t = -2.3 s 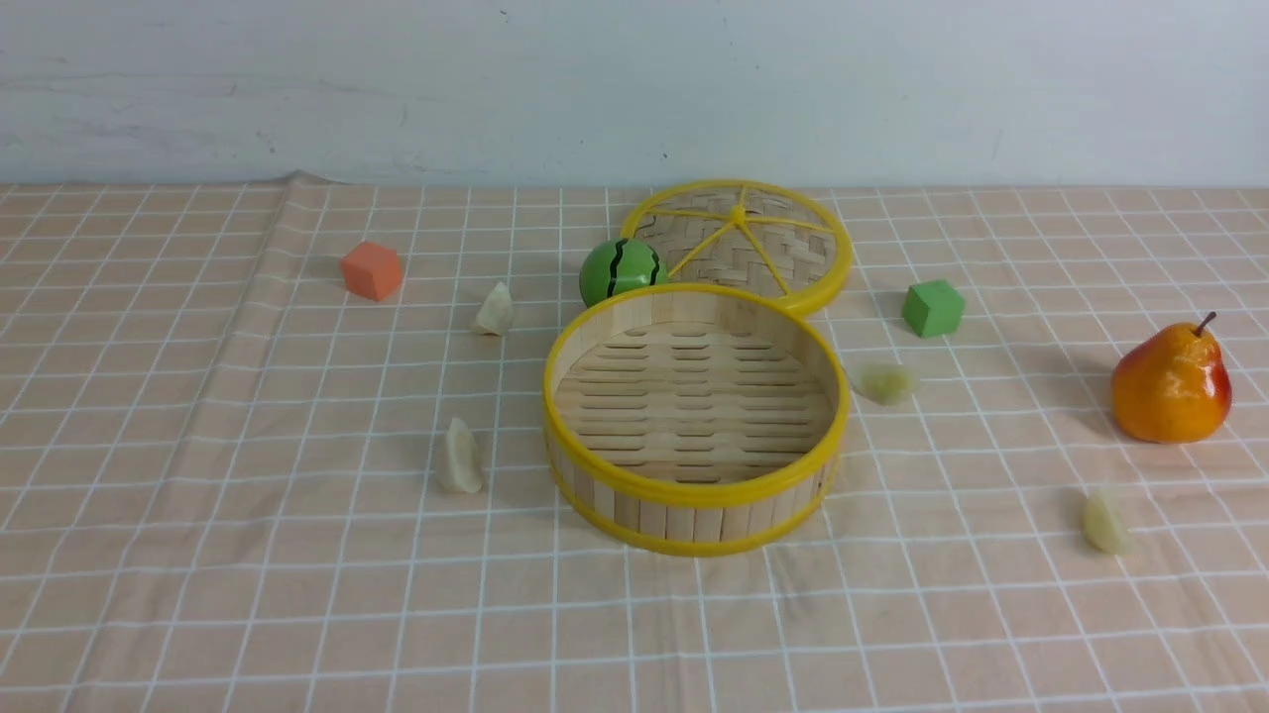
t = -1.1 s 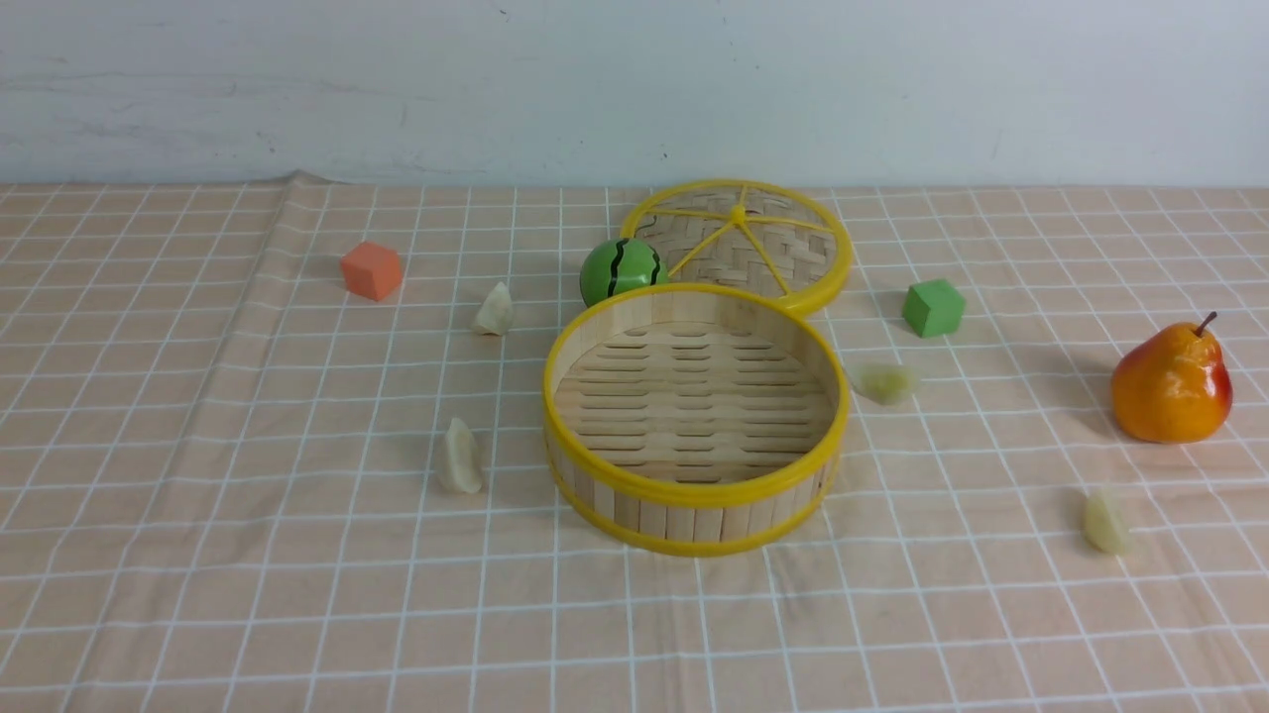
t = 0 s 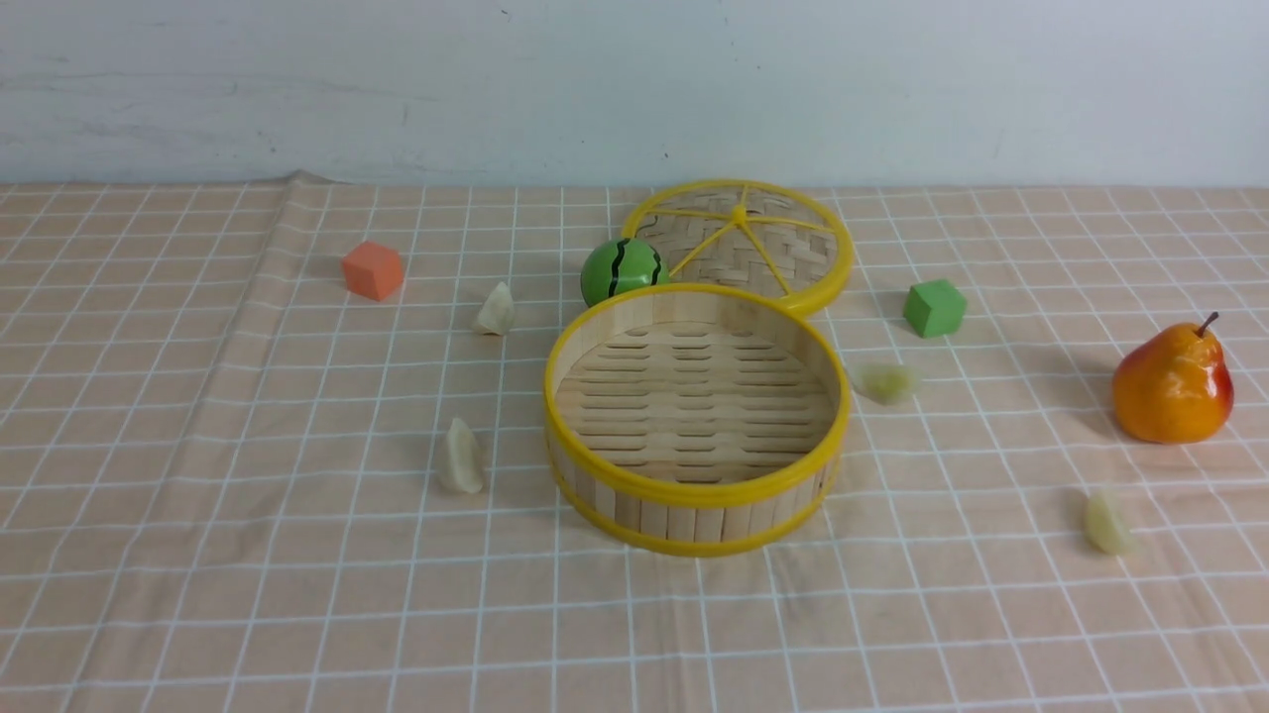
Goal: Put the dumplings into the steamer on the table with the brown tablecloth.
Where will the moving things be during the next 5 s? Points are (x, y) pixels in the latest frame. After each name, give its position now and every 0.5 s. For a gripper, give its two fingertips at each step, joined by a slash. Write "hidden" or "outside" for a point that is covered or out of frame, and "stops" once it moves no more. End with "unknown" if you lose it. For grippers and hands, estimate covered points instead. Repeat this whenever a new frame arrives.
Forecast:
white dumpling: (496, 309) (496, 309) (496, 309) hidden hidden hidden (621, 372) (625, 360) hidden hidden hidden
robot's left gripper: outside (70, 394)/(70, 394) (427, 307)/(428, 307) (472, 267)/(532, 269) (487, 306)/(515, 309) (567, 267)/(600, 268) (609, 371)/(671, 374) (431, 325)/(521, 341) (427, 434)/(505, 421) (453, 465)/(491, 466) (620, 448)/(657, 455)
robot's right gripper: outside outside outside outside (1259, 623)/(1261, 623) (1254, 604)/(1258, 604) (1240, 602)/(1245, 602) (1232, 599)/(1238, 600) stops

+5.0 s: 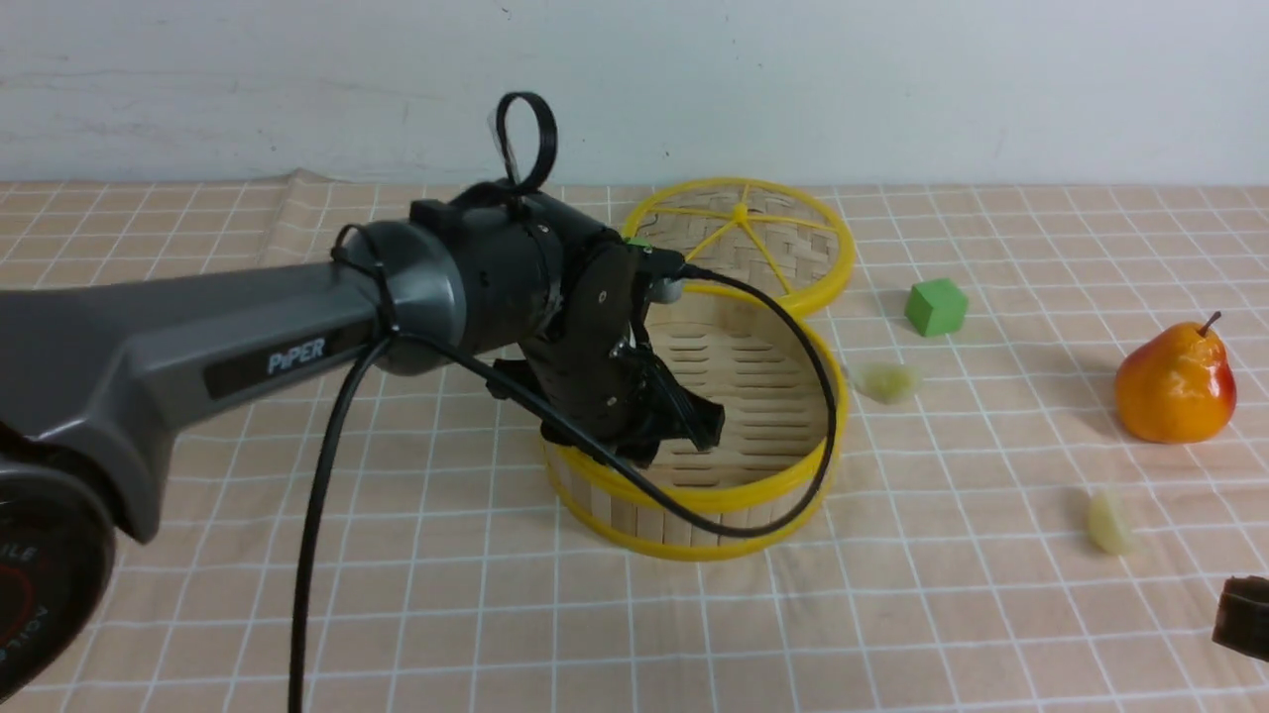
pale green dumpling: (886, 382) (886, 382) (886, 382) (886, 382) hidden (694, 370) stops
pale green dumpling: (1106, 523) (1106, 523) (1106, 523) (1106, 523) (1106, 523) (1106, 523) (1106, 523) (1110, 525) (1114, 527) hidden (710, 430)
robot's left gripper: (620, 448)/(657, 455) (578, 313)/(666, 328) (271, 308)/(315, 320) outside outside outside outside outside outside outside outside
robot's right gripper: (1227, 598)/(1241, 600) (1203, 573)/(1219, 574) (963, 417)/(1008, 412) (868, 372)/(919, 362) (878, 365)/(901, 355) (686, 362)/(707, 346) (748, 277)/(817, 234) (1100, 522)/(1171, 507) (1080, 520)/(1118, 510) (710, 396)/(737, 374) (669, 353)/(734, 299)

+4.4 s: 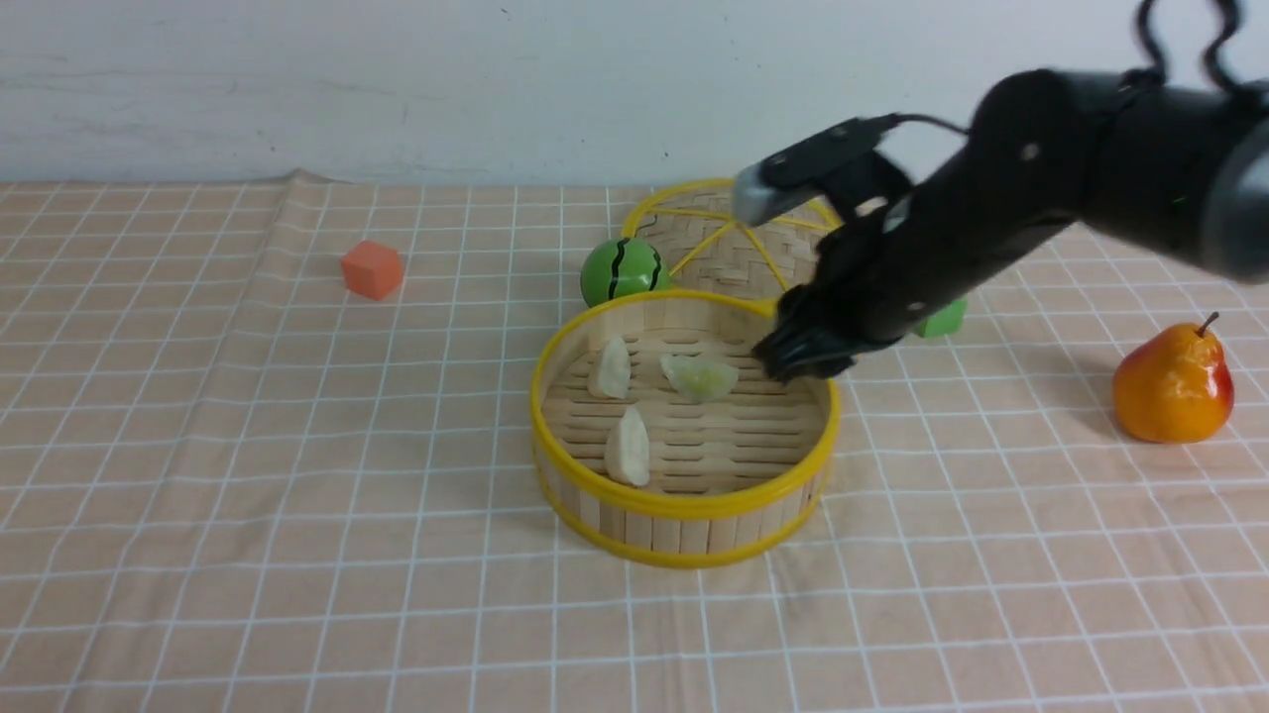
robot's right gripper: (773, 364)/(803, 345) (674, 426)/(730, 376) outside (1140, 512)/(1141, 512) (1172, 696)/(1172, 696) outside stops

